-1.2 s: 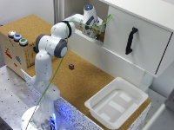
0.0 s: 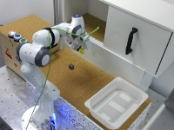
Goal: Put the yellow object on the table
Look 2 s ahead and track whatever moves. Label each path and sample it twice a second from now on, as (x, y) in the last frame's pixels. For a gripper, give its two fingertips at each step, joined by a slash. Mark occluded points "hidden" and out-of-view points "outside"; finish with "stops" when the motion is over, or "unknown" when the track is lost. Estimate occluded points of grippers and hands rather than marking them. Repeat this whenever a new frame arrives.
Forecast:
yellow block: (81, 51) (78, 60) (77, 67) (77, 70) (77, 71)
gripper: (84, 49)/(82, 47) (81, 58)/(78, 57) (79, 65)/(77, 64) (80, 66)/(78, 64) (83, 66)/(76, 62)

